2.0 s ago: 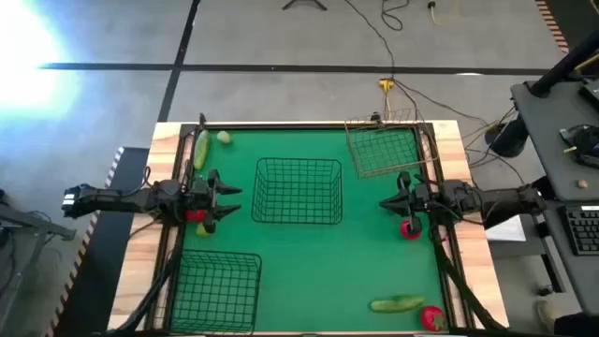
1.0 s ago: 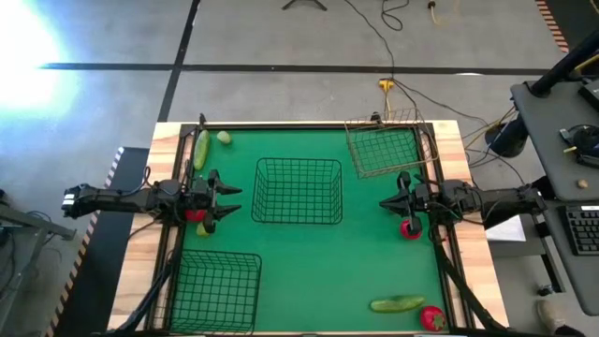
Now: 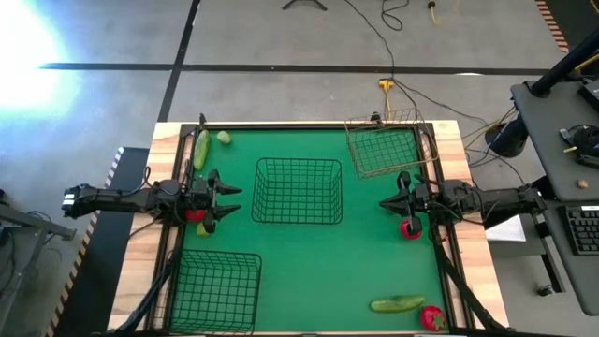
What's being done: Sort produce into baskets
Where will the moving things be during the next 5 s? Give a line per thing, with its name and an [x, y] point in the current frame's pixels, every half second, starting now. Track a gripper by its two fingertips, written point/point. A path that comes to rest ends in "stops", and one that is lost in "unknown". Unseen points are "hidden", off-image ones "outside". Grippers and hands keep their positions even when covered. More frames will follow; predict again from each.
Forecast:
green cucumber: [397, 303] [397, 303] [397, 303] [397, 303] [397, 303] [397, 303] [392, 289] [386, 203] [390, 142] [382, 147] [380, 149]
robot's right gripper: [378, 206]/[378, 206] [381, 213]/[381, 213] [395, 254]/[395, 253] [404, 287]/[403, 285] [408, 314]/[406, 292] [405, 315]/[403, 291] [398, 307]/[397, 294] [383, 208]/[387, 198] [389, 143]/[394, 135] [382, 151]/[385, 144] [383, 154]/[387, 145]

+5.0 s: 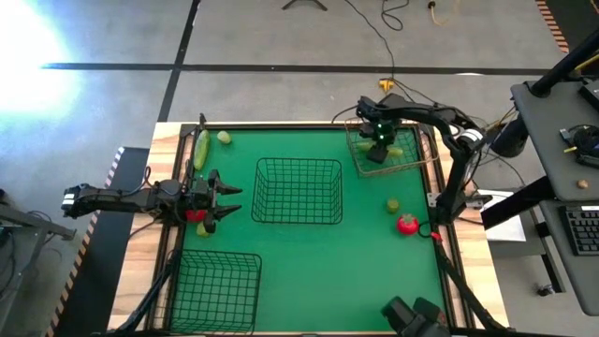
green cucumber: [201, 149] [201, 149] [201, 149] [201, 149] [201, 149] [201, 149] [201, 149] [203, 150] [208, 150] [230, 145] [288, 191]
robot's left gripper: [242, 193]/[242, 206] [242, 191]/[241, 205] [230, 174]/[228, 188] [220, 146]/[231, 152] [194, 146]/[208, 150] [190, 158]/[203, 160] [194, 157]/[209, 156] [196, 157]/[211, 155] [211, 161]/[219, 160] [230, 150]/[238, 152] [289, 195]/[292, 204]
robot's right gripper: [382, 154]/[386, 145] [388, 151]/[394, 139] [365, 155]/[371, 142] [344, 195]/[344, 180] [354, 234]/[349, 217] [373, 257]/[365, 240] [373, 258]/[366, 242] [373, 258]/[366, 242] [372, 257]/[366, 240] [371, 246]/[367, 228] [374, 223]/[374, 204]

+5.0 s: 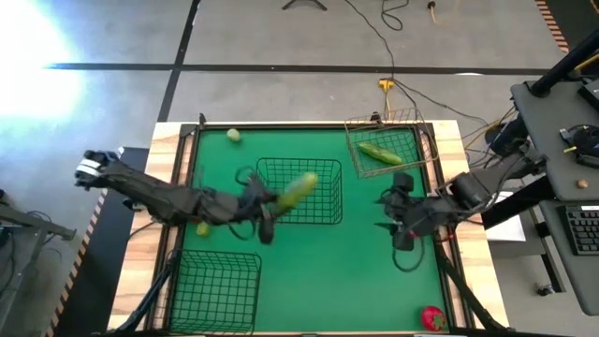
green cucumber: [292, 195] [329, 254] [342, 286] [339, 288] [336, 289] [332, 289] [328, 286] [318, 261] [357, 192] [382, 143] [386, 143]
robot's left gripper: [293, 200]/[296, 209] [321, 252]/[321, 263] [332, 282]/[331, 293] [325, 286]/[325, 301] [322, 286]/[321, 304] [318, 282]/[319, 299] [314, 270]/[314, 286] [298, 244]/[298, 260] [261, 204]/[266, 218] [248, 199]/[253, 214] [261, 216]/[262, 232]
robot's right gripper: [375, 224]/[376, 205] [388, 254]/[389, 239] [385, 281]/[386, 267] [358, 300]/[358, 287] [337, 295]/[337, 282] [332, 297]/[331, 283] [330, 295]/[329, 279] [334, 271]/[334, 261] [366, 209]/[369, 198] [389, 156]/[394, 149] [392, 157]/[396, 151]

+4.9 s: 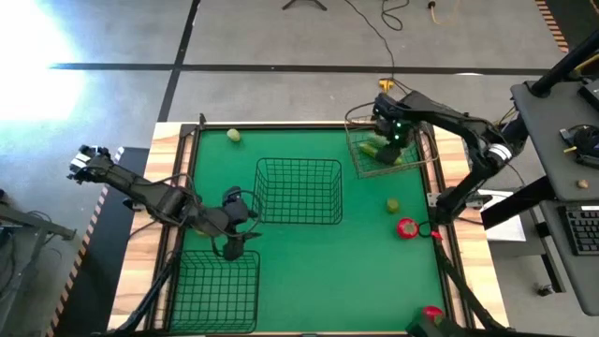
green cucumber: [381, 154] [386, 164] stops
robot's left gripper: [261, 218]/[262, 234] [261, 211]/[264, 228] [272, 214]/[274, 231] [281, 220]/[283, 237] [283, 227]/[284, 244] [282, 234]/[281, 251] [281, 233]/[281, 251] [270, 236]/[268, 253] [263, 214]/[263, 232] [246, 224]/[245, 242] [231, 239]/[227, 258]
robot's right gripper: [392, 155]/[397, 149] [389, 159]/[396, 150] [383, 161]/[391, 149] [391, 215]/[400, 203] [385, 210]/[399, 201] [384, 211]/[391, 206] [359, 207]/[364, 200] [319, 206]/[323, 197] [302, 197]/[308, 190] [283, 198]/[291, 194] [283, 199]/[295, 193]

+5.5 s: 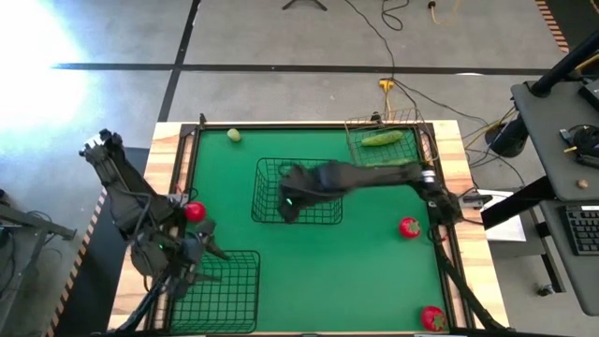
red tomato: [409, 227] [409, 227] [409, 227] [403, 230] [398, 233] hidden hidden hidden [303, 280] [307, 283] [308, 286]
robot's left gripper: [230, 263]/[222, 281] [246, 285]/[238, 304] [252, 291]/[244, 310] [259, 273]/[256, 293] [270, 259]/[268, 279] [276, 257]/[275, 277] [274, 267]/[273, 287] [282, 277]/[282, 296] [294, 275]/[296, 300] [307, 266]/[309, 291] [311, 273]/[312, 297]
robot's right gripper: [293, 203]/[309, 191] [342, 246]/[356, 231] [387, 240]/[401, 222] [406, 236]/[421, 219] [397, 242]/[407, 228] [349, 273]/[354, 256] [317, 293]/[315, 273] [315, 295]/[312, 270] [336, 301]/[335, 274] [348, 317]/[351, 289] [350, 314]/[353, 287]

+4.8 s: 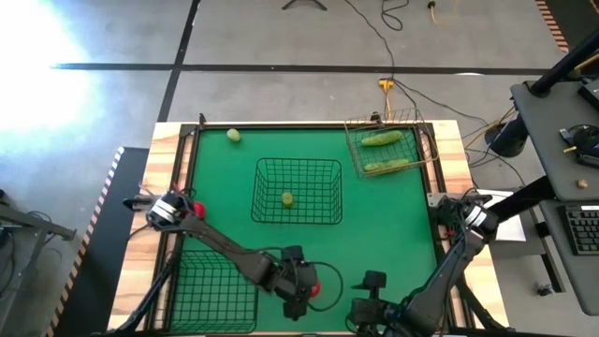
red tomato: [310, 286] [305, 286] [307, 286] [273, 286] [239, 286] [219, 286] hidden hidden hidden hidden hidden
robot's left gripper: [309, 270]/[310, 294] [313, 270]/[314, 294] [310, 278]/[311, 298] [248, 281]/[250, 305] [215, 282]/[226, 296] [212, 282]/[227, 295] [206, 273]/[224, 292] [223, 265]/[236, 290] [260, 268]/[268, 297] [263, 267]/[271, 295] [258, 263]/[262, 291]
robot's right gripper: [350, 316]/[353, 288] [350, 312]/[354, 285] [350, 312]/[353, 286] [348, 310]/[352, 283] [347, 310]/[354, 284] [366, 324]/[370, 297] [412, 323]/[417, 297] [424, 326]/[431, 301] [431, 333]/[440, 308] [436, 327]/[444, 305] [400, 323]/[406, 304]

